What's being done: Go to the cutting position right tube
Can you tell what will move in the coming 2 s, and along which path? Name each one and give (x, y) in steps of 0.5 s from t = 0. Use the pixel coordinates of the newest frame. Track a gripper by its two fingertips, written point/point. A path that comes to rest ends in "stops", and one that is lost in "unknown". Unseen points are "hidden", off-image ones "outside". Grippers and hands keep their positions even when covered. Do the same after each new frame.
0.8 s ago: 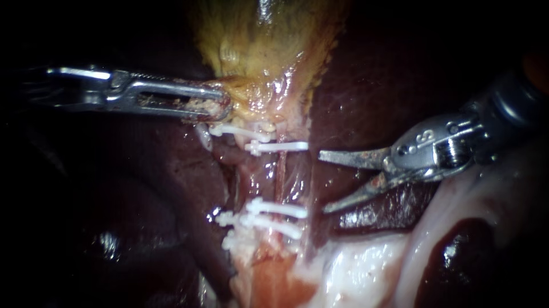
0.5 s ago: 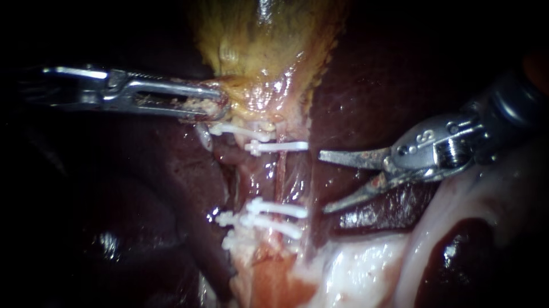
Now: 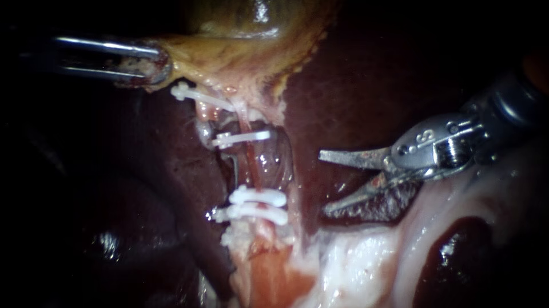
thin reddish tube with white clips: (253, 171) (252, 169) (254, 170) (244, 172) (237, 173)
right gripper: (319, 155)/(323, 211) (294, 147)/(293, 201) (250, 143)/(237, 185) (216, 152)/(206, 197) (188, 160)/(181, 207)

